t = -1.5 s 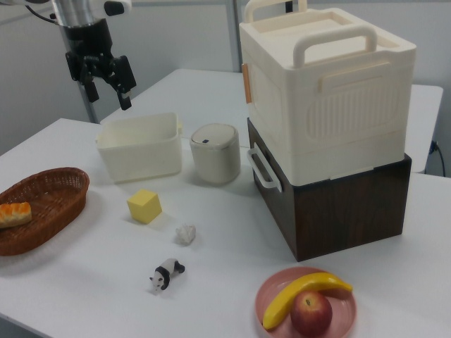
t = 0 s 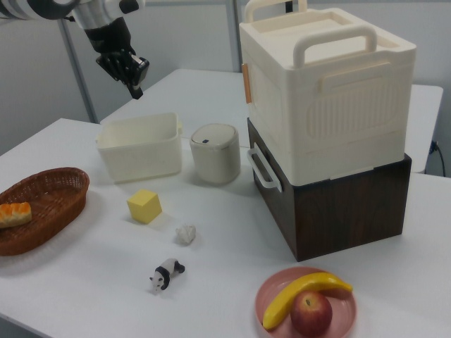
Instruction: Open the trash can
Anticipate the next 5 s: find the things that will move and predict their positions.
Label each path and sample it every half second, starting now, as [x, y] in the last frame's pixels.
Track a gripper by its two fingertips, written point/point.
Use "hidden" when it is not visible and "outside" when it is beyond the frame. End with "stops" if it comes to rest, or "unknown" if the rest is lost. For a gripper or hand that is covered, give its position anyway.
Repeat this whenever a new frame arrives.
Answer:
gripper: [139, 96]/[138, 96] [170, 107]/[169, 107] [182, 122]/[182, 122] [195, 126]/[195, 126] [206, 131]/[205, 131] [210, 139]/[210, 139] stops

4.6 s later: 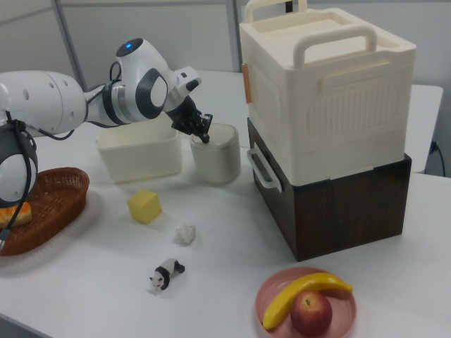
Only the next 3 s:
small beige trash can: [216, 154] [216, 149] [216, 144] stops
gripper: [208, 141]/[207, 141] [208, 140]/[208, 140] [191, 111]/[187, 111] [151, 121]/[124, 121] [138, 115]/[108, 112] stops

